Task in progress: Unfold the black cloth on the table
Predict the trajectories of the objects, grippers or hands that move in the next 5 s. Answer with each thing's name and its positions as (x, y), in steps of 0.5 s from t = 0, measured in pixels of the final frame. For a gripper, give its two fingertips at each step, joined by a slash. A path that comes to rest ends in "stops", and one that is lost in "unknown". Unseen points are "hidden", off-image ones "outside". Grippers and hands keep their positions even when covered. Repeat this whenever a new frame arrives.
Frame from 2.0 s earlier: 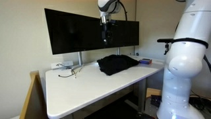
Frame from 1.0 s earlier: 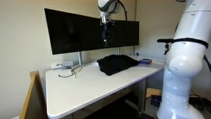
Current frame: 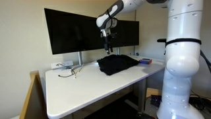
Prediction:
black cloth: (116, 64) (116, 64) (116, 64) (116, 64) (117, 64) (116, 64) (114, 63) (112, 62) (110, 60) (108, 55) (108, 52)
robot gripper: (108, 54)/(112, 52) (106, 57)/(109, 56) (106, 60)/(108, 58) (110, 61)/(111, 58) (112, 61)/(112, 59) (111, 60)/(112, 60) (109, 59)/(109, 59) (106, 58)/(107, 57) (104, 49)/(105, 49) (103, 39)/(104, 38) (103, 34)/(104, 33)

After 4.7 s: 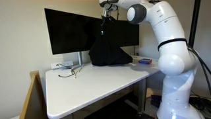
black cloth: (107, 53) (108, 52) (110, 53) (116, 57) (119, 60) (118, 61) (118, 63) stops
robot gripper: (102, 35)/(103, 34) (105, 32)/(106, 32) (110, 34)/(111, 34) (120, 40)/(121, 39) (123, 44)/(124, 44) (118, 46)/(121, 46) (114, 49)/(119, 47) (111, 51)/(116, 50) (111, 54)/(115, 53) (112, 56)/(116, 55) (118, 55)/(120, 55)

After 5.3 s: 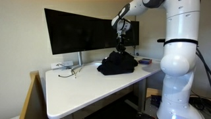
robot gripper: (120, 55)/(122, 55) (122, 49)/(123, 49) (128, 41)/(130, 40) (123, 45)/(127, 46) (114, 46)/(122, 48) (108, 46)/(118, 49) (106, 48)/(116, 50) (106, 52)/(116, 53) (106, 56)/(114, 56) (108, 58)/(112, 58) (111, 57)/(112, 57)

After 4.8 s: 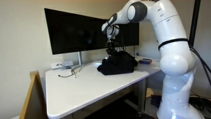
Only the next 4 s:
black cloth: (119, 64) (119, 63) (122, 63) (125, 62) (128, 62) (129, 64) (129, 65) stops
robot gripper: (110, 59)/(112, 59) (112, 56)/(113, 56) (120, 52)/(122, 52) (130, 49)/(131, 49) (137, 46)/(139, 46) (130, 48)/(135, 47) (124, 49)/(132, 48) (122, 50)/(131, 49) (129, 48)/(137, 47)

